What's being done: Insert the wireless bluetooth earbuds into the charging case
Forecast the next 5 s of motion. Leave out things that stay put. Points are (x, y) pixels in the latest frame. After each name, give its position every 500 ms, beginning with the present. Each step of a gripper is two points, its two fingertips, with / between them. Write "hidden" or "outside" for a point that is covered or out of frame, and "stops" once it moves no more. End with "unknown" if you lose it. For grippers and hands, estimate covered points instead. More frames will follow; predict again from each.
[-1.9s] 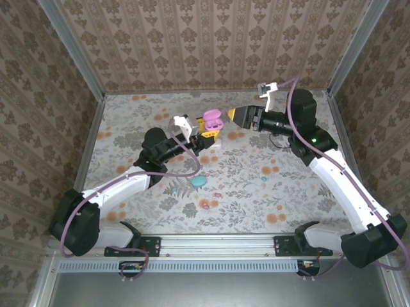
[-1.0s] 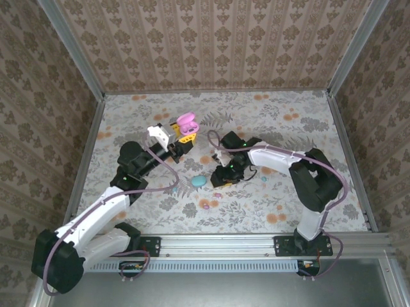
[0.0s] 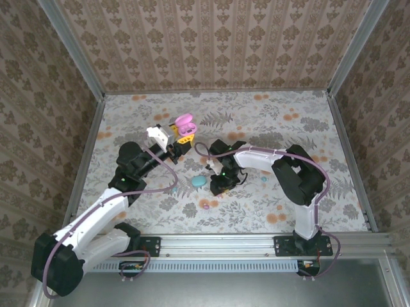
pink charging case: (186, 125) (187, 125) (188, 126) (189, 125) (189, 125) (189, 125) (189, 125) (189, 126) (189, 126) (191, 126) (195, 125)
pink earbud: (220, 195) (223, 196) (225, 197) hidden (239, 196) hidden hidden hidden hidden hidden hidden
robot's right gripper: (215, 195)/(220, 193) (224, 195)/(229, 194) (224, 194)/(231, 194) (223, 197)/(230, 196) (223, 198)/(230, 197) (223, 198)/(229, 197) (223, 199)/(229, 197) (222, 199)/(228, 197) (222, 199)/(228, 197) (220, 197)/(224, 196) (227, 175)/(230, 174)

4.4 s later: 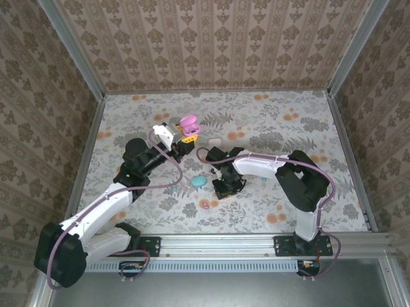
pink charging case: (190, 126) (194, 125) (204, 129) (213, 133) (215, 133) (216, 133) (217, 134) (207, 131) (189, 128) (177, 127) (174, 131)
robot's left gripper: (190, 128)/(196, 135) (191, 127)/(197, 134) (206, 134)/(211, 140) (213, 135)/(217, 143) (216, 135)/(220, 143) (218, 137)/(221, 145) (218, 137)/(221, 144) (217, 136)/(221, 143) (197, 127)/(202, 134) (174, 131)/(180, 138) (169, 137)/(176, 144)
robot's right gripper: (221, 198)/(225, 197) (223, 182)/(226, 181) (233, 147)/(238, 147) (229, 139)/(233, 138) (227, 137)/(231, 136) (223, 137)/(227, 136) (221, 138)/(227, 136) (222, 138)/(231, 136) (229, 162)/(236, 161) (208, 207)/(213, 204) (199, 215)/(204, 212)

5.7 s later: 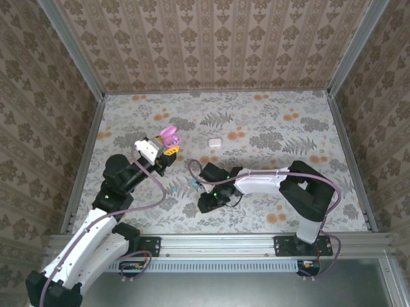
pink charging case: (170, 137) (170, 136) (169, 136) (168, 136) (168, 136) (168, 136) (173, 138) (180, 141) (201, 151) (209, 155) (209, 156)
pink earbud: (174, 140) (174, 140) (173, 139) (172, 139) (172, 139) (172, 139) (177, 142) (184, 145) (204, 156) (210, 159) hidden
robot's left gripper: (169, 139)/(176, 145) (169, 138)/(176, 144) (170, 138)/(177, 145) (167, 137)/(175, 144) (168, 138)/(175, 144) (168, 138)/(175, 144) (169, 138)/(176, 144) (179, 144)/(185, 150) (203, 156)/(205, 164) (209, 159)/(211, 167) (210, 160)/(211, 168)
robot's right gripper: (202, 209)/(209, 207) (203, 204)/(210, 201) (203, 202)/(209, 201) (202, 203)/(209, 201) (202, 202)/(208, 201) (201, 201)/(206, 200) (199, 198)/(203, 197) (209, 182)/(214, 180) (217, 172)/(222, 170) (216, 164)/(221, 160) (212, 163)/(216, 159)

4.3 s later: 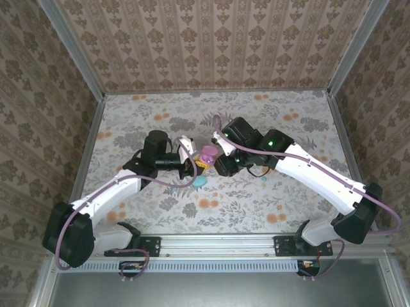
pink charging case: (208, 155) (209, 155) (209, 156) (209, 156) (209, 156) (206, 152) (202, 147) (197, 141) (194, 140) stops
pink earbud: (210, 159) hidden hidden hidden hidden hidden hidden (200, 145) (197, 144) stops
robot's left gripper: (207, 158)/(208, 166) (210, 159)/(211, 167) (211, 161)/(211, 169) (211, 161)/(212, 169) (211, 160)/(212, 168) (211, 160)/(212, 168) (204, 151)/(207, 158) (195, 145)/(200, 151) (189, 140)/(194, 147) stops
robot's right gripper: (218, 168)/(223, 165) (213, 163)/(217, 159) (210, 163)/(215, 158) (208, 162)/(212, 158) (207, 162)/(211, 157) (207, 162)/(211, 157) (211, 161)/(217, 156) (232, 178)/(238, 177) (226, 186)/(233, 185) (226, 188)/(233, 187) (228, 196)/(234, 195)

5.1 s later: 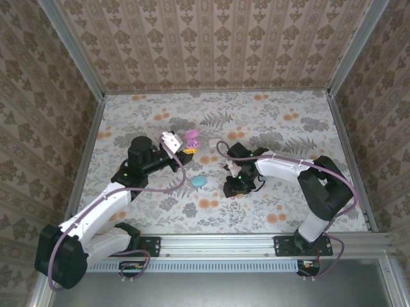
pink charging case: (192, 139) (190, 139) (190, 139) (190, 139) (190, 139) (191, 139) (198, 140) (209, 140) (217, 139) (221, 138) (222, 138)
robot's left gripper: (189, 142)/(194, 149) (188, 141)/(193, 148) (188, 141)/(193, 148) (188, 141)/(193, 148) (188, 141)/(193, 148) (188, 141)/(194, 148) (193, 143)/(198, 149) (212, 143)/(217, 149) (219, 141)/(223, 148) stops
robot's right gripper: (228, 196)/(234, 195) (231, 197)/(239, 195) (228, 199)/(234, 196) (229, 199)/(236, 196) (231, 198)/(237, 195) (232, 196)/(237, 194) (233, 181)/(237, 180) (229, 147)/(234, 147) (218, 144)/(223, 144) (216, 143)/(221, 144) (216, 141)/(221, 142)

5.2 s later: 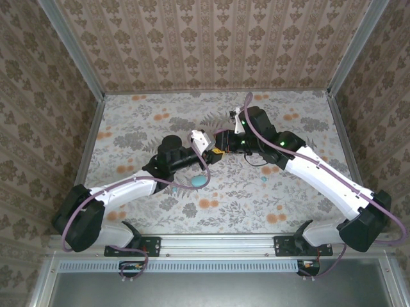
pink charging case: (222, 138) (222, 138) (222, 138) (222, 138) (223, 138) (226, 139) (225, 139) (228, 142) (236, 146) (238, 148) (236, 149)
robot's left gripper: (221, 141)/(225, 148) (221, 140)/(225, 147) (221, 139)/(225, 146) (221, 138)/(226, 146) (222, 138)/(226, 146) (226, 141)/(229, 149) (223, 137)/(227, 145) (225, 141)/(229, 147) (234, 146)/(238, 152) (235, 148)/(239, 153) (231, 149)/(237, 156)
robot's right gripper: (216, 141)/(220, 142) (216, 141)/(221, 142) (216, 141)/(222, 142) (217, 142)/(224, 142) (233, 129)/(241, 130) (230, 118)/(237, 120) (225, 131)/(232, 132) (250, 133)/(259, 136) (258, 140)/(267, 144) (263, 144)/(271, 148) (263, 146)/(271, 151)

